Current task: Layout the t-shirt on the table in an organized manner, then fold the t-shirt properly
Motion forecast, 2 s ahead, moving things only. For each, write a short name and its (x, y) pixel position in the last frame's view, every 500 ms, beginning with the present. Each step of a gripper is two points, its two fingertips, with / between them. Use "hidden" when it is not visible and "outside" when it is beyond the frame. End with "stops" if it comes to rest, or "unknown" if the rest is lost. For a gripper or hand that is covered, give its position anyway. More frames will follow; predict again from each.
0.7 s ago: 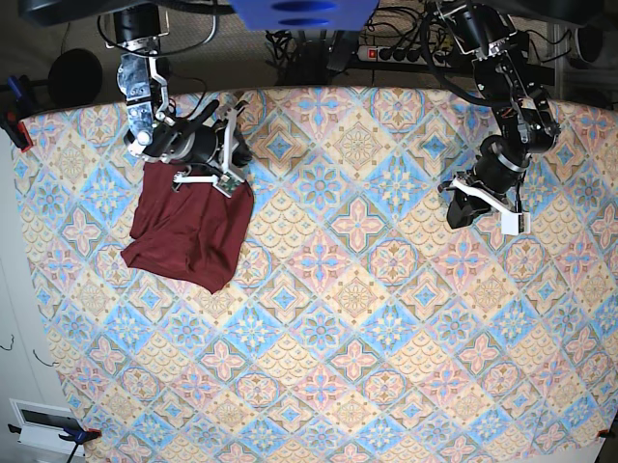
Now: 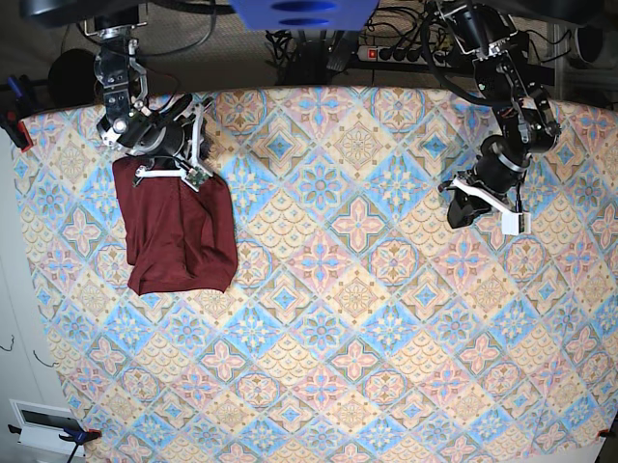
robot's left gripper: (448, 215)/(447, 215) (478, 164)/(477, 164) (513, 56)/(512, 56) (441, 7)/(440, 7) (384, 20)/(384, 20)
robot's right gripper: (199, 147)/(197, 149) (172, 101)/(170, 102) (131, 29)/(130, 30) outside outside

